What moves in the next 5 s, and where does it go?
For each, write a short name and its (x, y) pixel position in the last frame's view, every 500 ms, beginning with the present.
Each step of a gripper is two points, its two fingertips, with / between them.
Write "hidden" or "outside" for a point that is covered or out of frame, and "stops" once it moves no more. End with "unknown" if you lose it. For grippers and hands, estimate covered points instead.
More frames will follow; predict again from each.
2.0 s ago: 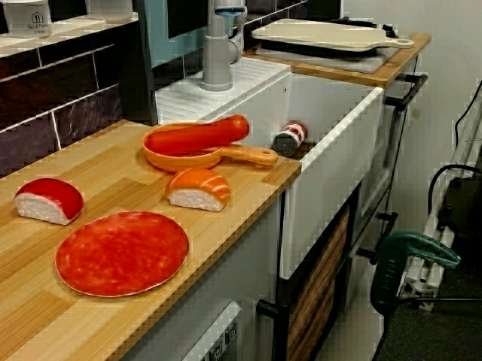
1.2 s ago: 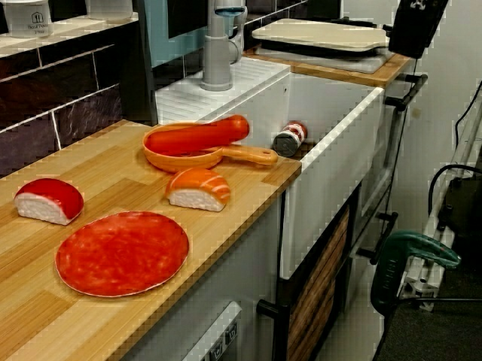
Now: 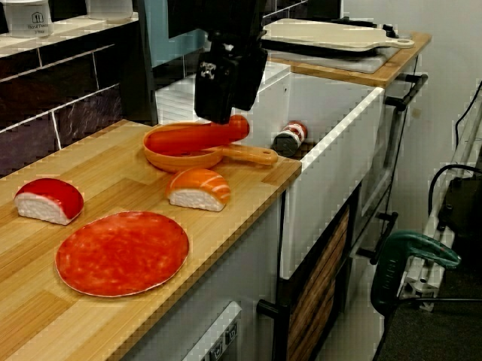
orange salmon sushi: (198, 190) (198, 190) (198, 190) (198, 190) (196, 192) (194, 194) (190, 197) (196, 188) (210, 169) (173, 181) (132, 209)
black robot gripper: (212, 121)/(242, 108) (205, 144)/(234, 129) (198, 166)/(226, 150) (193, 185)/(220, 167) (196, 191)/(219, 171) (197, 196)/(217, 176) (193, 201)/(211, 183) (200, 192)/(216, 175) (215, 174)/(230, 157) (182, 184)/(198, 167) (142, 212)/(160, 194)

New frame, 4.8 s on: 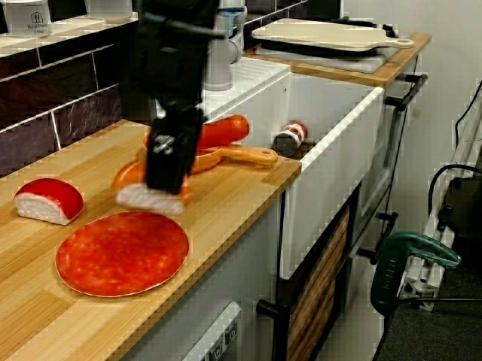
orange salmon sushi: (151, 187) (114, 233) (118, 245) (122, 255) stops
red sausage: (198, 137) (198, 137) (198, 137) (198, 137) (198, 137) (198, 137) (198, 137) (198, 137) (198, 137) (199, 130) (198, 126)
black robot gripper: (163, 190)/(179, 173) (123, 230)/(143, 211) (130, 212)/(155, 191) (135, 195)/(163, 173) (128, 177)/(157, 161) (121, 159)/(151, 149) (133, 164)/(158, 157) (149, 174)/(169, 171) (166, 184)/(179, 184) (197, 176)/(208, 178) (210, 155)/(223, 151)

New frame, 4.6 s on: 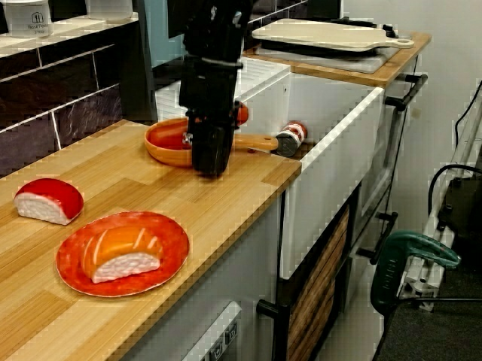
black robot gripper: (206, 172)/(216, 174) (212, 151)/(225, 146) (218, 130)/(233, 117) (222, 117)/(233, 103) (227, 111)/(228, 97) (231, 105)/(223, 92) (223, 110)/(214, 97) (215, 117)/(207, 105) (217, 122)/(210, 109) (219, 126)/(213, 113) (215, 122)/(211, 109)

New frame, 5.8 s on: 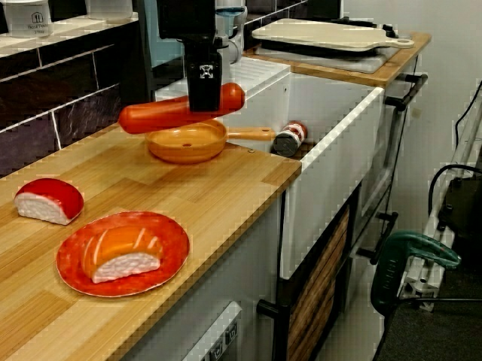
red sausage: (182, 110) (154, 119) (143, 133) (154, 154) (158, 167) (160, 178) (162, 189) stops
black robot gripper: (204, 111)/(206, 99) (174, 123)/(181, 110) (160, 140)/(171, 125) (169, 164)/(183, 147) (176, 176)/(192, 157) (183, 186)/(200, 165) (190, 196)/(208, 173) (152, 189)/(175, 165) (115, 182)/(141, 158) (87, 183)/(116, 158) (64, 191)/(96, 164)

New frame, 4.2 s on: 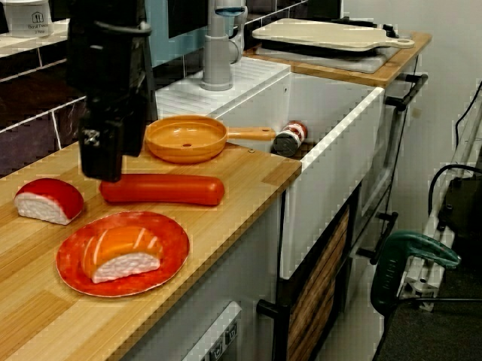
red tuna sushi: (49, 202) (49, 202) (49, 202) (49, 202) (49, 202) (50, 201) (56, 200) (63, 199) (87, 176) (115, 148) (146, 129)
black robot gripper: (100, 179)/(128, 155) (78, 186)/(108, 160) (55, 194)/(88, 166) (33, 201)/(67, 171) (30, 208)/(64, 177) (33, 213)/(65, 183) (41, 215)/(70, 187) (50, 217)/(76, 190) (75, 194)/(99, 169) (103, 165)/(128, 143) (134, 144)/(158, 124)

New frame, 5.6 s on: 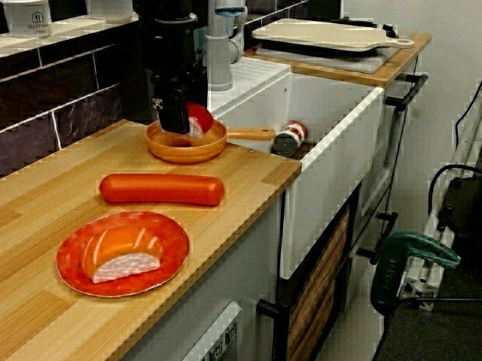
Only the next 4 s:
red tuna sushi: (186, 120) (186, 131) (186, 138) stops
black robot gripper: (175, 132)/(197, 115) (201, 127)/(222, 110) (212, 127)/(232, 110) (201, 136)/(220, 117) (189, 145)/(208, 125) (178, 155)/(196, 134) (165, 170)/(184, 149) (153, 186)/(171, 163) (146, 195)/(163, 172)

